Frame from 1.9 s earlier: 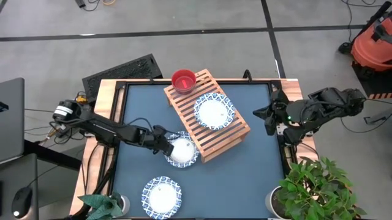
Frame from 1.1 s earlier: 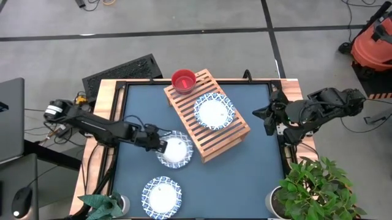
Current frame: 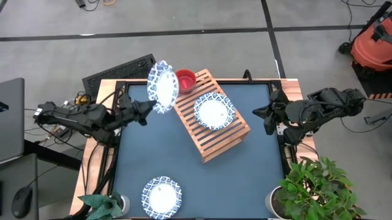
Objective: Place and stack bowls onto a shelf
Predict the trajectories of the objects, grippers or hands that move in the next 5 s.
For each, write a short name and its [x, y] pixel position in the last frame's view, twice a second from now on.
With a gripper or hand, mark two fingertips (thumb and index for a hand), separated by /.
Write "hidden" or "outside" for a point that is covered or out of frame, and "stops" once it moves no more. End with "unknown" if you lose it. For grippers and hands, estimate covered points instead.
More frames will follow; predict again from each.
blue-and-white patterned bowl: [163, 87] [192, 87] [214, 99] [209, 100] [215, 106] [216, 107] [214, 110] stops
robot's left gripper: [156, 101]/[156, 101] [177, 96]/[177, 96] [196, 104]/[196, 104] [194, 103]/[194, 103] [198, 109]/[198, 109] [200, 109]/[201, 108] [197, 103]/[201, 103] [189, 126]/[192, 128] [159, 156]/[160, 163] [158, 169]/[159, 175] [157, 175]/[158, 181]

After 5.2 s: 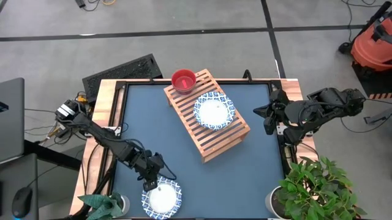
blue-and-white patterned bowl: [162, 197] [164, 198] [167, 199] [168, 199] [168, 199] [168, 198] [174, 174] [188, 149] [203, 125] [213, 111] [213, 110]
robot's left gripper: [156, 174]/[158, 181] [159, 177]/[160, 183] [159, 182]/[160, 188] [162, 177]/[162, 183] [167, 178]/[167, 183] [167, 181]/[167, 181] [161, 165]/[161, 166] [166, 125]/[166, 125] [186, 104]/[186, 104] [196, 104]/[196, 104] [197, 102]/[199, 103]

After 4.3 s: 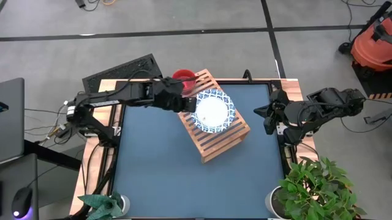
robot's left gripper: [194, 107]/[194, 107] [197, 105]/[197, 105] [196, 100]/[201, 101] [189, 87]/[192, 89] [174, 83]/[175, 89] [161, 91]/[161, 98] [154, 111]/[152, 117] [149, 121]/[147, 127] [154, 125]/[152, 130] [153, 118]/[153, 123] [153, 119]/[154, 123]
robot's right gripper: [255, 111]/[255, 111] [255, 111]/[255, 111] [255, 111]/[255, 111] [255, 106]/[256, 106] [253, 104]/[253, 103] [280, 89]/[280, 88] [268, 105]/[268, 104] [264, 113]/[264, 113] [255, 121]/[255, 121] [248, 128]/[248, 127] [248, 128]/[248, 127]

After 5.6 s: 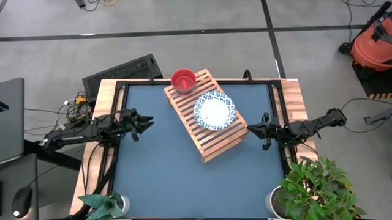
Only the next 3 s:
human hand: outside outside outside [5, 199]/[19, 195] [14, 193]/[26, 188] [16, 194]/[30, 190] [17, 194]/[31, 190]

